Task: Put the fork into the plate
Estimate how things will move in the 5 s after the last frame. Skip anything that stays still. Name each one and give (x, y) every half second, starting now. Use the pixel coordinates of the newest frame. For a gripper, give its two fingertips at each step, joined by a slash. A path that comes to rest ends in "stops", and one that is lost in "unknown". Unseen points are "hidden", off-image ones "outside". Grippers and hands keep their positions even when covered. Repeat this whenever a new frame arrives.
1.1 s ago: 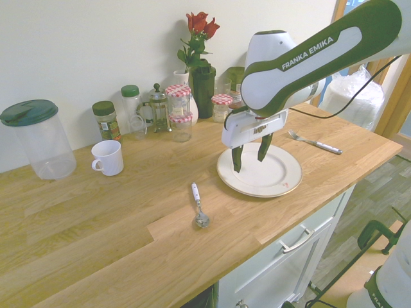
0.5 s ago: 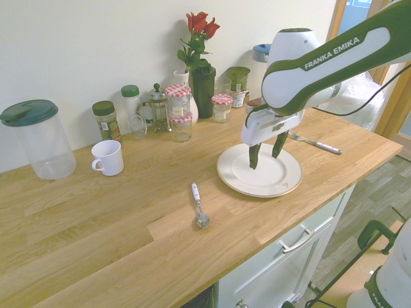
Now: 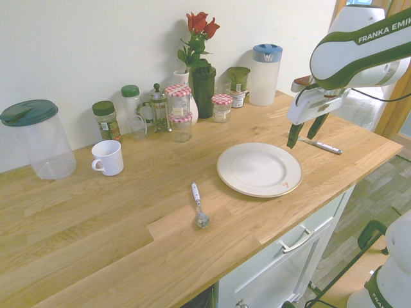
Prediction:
fork with white handle: (315, 142) (315, 142) (315, 142) (316, 143) (316, 143) (316, 142) (315, 142) (313, 139) (307, 136) (290, 141) (273, 147)
robot gripper: (290, 148)/(310, 139) (307, 142)/(326, 134) (314, 147)/(332, 137) (317, 148)/(332, 140) (319, 149)/(329, 142) (319, 148)/(326, 144) (318, 147)/(323, 144) (315, 143)/(320, 140) (309, 138)/(314, 134) (292, 143)/(297, 140) (275, 149)/(281, 145)

